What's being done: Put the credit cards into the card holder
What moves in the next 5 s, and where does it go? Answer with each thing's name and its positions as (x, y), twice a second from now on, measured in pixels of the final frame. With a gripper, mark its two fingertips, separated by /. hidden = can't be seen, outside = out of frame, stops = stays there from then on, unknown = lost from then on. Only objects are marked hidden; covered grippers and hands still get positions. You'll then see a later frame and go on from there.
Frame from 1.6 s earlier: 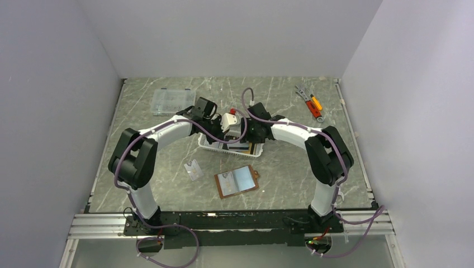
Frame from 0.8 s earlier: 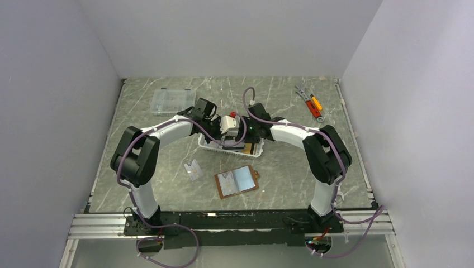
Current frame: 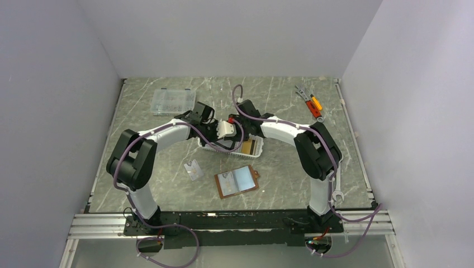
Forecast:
robot's left gripper: (215, 141)/(215, 141) (214, 139)/(214, 139) (214, 139)/(214, 139) (212, 139)/(212, 139) (212, 139)/(212, 139) (212, 141)/(212, 141) (210, 143)/(210, 143) (208, 143)/(208, 143) (207, 142)/(207, 142) (217, 131)/(217, 131) (220, 137)/(220, 137)

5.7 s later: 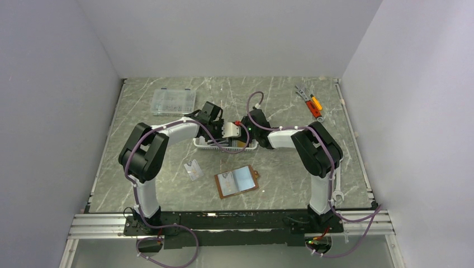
black credit card: hidden hidden hidden hidden (227, 137) (224, 134) (224, 127) (226, 129) (220, 127) (215, 128) (214, 129)
robot's left gripper: (216, 135)/(216, 135) (215, 135)/(215, 135) (215, 136)/(215, 136) (212, 138)/(212, 138) (211, 126)/(212, 130) (212, 117)/(214, 121) (211, 114)/(212, 118) (205, 115)/(206, 120) (213, 127)/(211, 131) (215, 130)/(215, 131) (215, 131)/(215, 131)
robot's right gripper: (230, 135)/(233, 137) (227, 137)/(229, 139) (228, 136)/(228, 137) (234, 135)/(234, 135) (231, 131)/(231, 131) (225, 132)/(225, 132) (229, 118)/(229, 118) (230, 124)/(231, 124) (225, 122)/(225, 122) (220, 123)/(220, 123) (217, 127)/(219, 126)

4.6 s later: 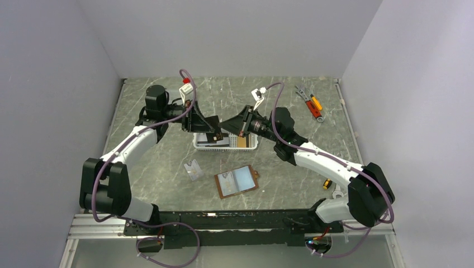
black credit card: (214, 129) (214, 129) (217, 129) (228, 131) (245, 145) (252, 168) (254, 172) (254, 175) stops
robot's left gripper: (215, 131)/(215, 131) (215, 131)/(215, 131) (216, 134)/(216, 135) (216, 136)/(215, 138) (225, 167)/(224, 170) (220, 184)/(219, 188) (220, 180)/(220, 183) (219, 177)/(219, 177) stops
robot's right gripper: (219, 125)/(219, 125) (217, 127)/(218, 127) (213, 125)/(213, 125) (234, 114)/(234, 114) (245, 147)/(246, 147) (251, 164)/(251, 164) (254, 168)/(254, 168) (252, 170)/(252, 170) (254, 168)/(255, 168) (254, 171)/(254, 171) (251, 171)/(251, 171)

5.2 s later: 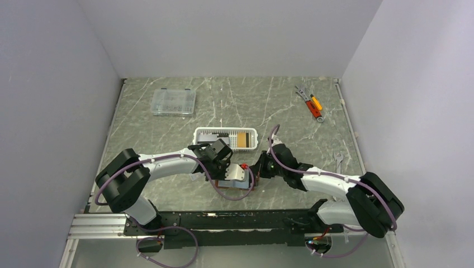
black credit card: (253, 175) (250, 176) (240, 175) (234, 177) (232, 174) (233, 169) stops
robot's left gripper: (218, 176)/(218, 176) (216, 175)/(216, 175) (210, 170)/(210, 170) (206, 166)/(206, 166) (212, 173)/(212, 173) (210, 177)/(210, 177) (212, 179)/(212, 179) stops
robot's right gripper: (250, 170)/(250, 170) (246, 171)/(246, 171) (235, 168)/(235, 168) (229, 168)/(229, 168) (230, 169)/(230, 169) (231, 167)/(231, 167) stops

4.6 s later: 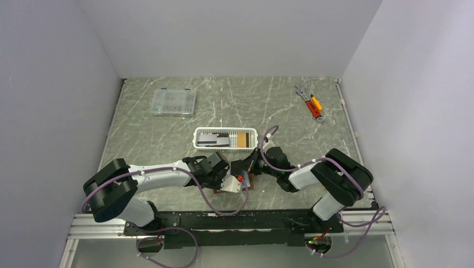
robot's right gripper: (236, 165)/(236, 165) (234, 167)/(234, 167) (235, 171)/(235, 171) (237, 171)/(237, 171) (237, 168)/(237, 168) (236, 169)/(237, 169) (233, 171)/(234, 171) (232, 173)/(232, 173) stops

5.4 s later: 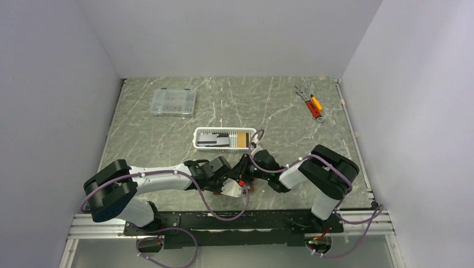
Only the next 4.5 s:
black credit card: (231, 176) hidden hidden hidden hidden hidden hidden hidden (224, 183) (224, 183)
robot's left gripper: (214, 183)/(214, 183) (214, 183)/(214, 183) (214, 184)/(214, 184) (214, 184)/(214, 184) (214, 184)/(214, 184) (214, 184)/(214, 184) (214, 184)/(214, 184) (211, 161)/(210, 170) (203, 118)/(210, 140) (206, 116)/(216, 134)
robot's right gripper: (226, 174)/(229, 175) (226, 173)/(237, 176) (223, 176)/(233, 177) (236, 179)/(236, 179) (234, 181)/(234, 181) (233, 183)/(234, 183) (228, 178)/(228, 178) (240, 132)/(249, 134) (239, 135)/(253, 135) (241, 137)/(253, 137)

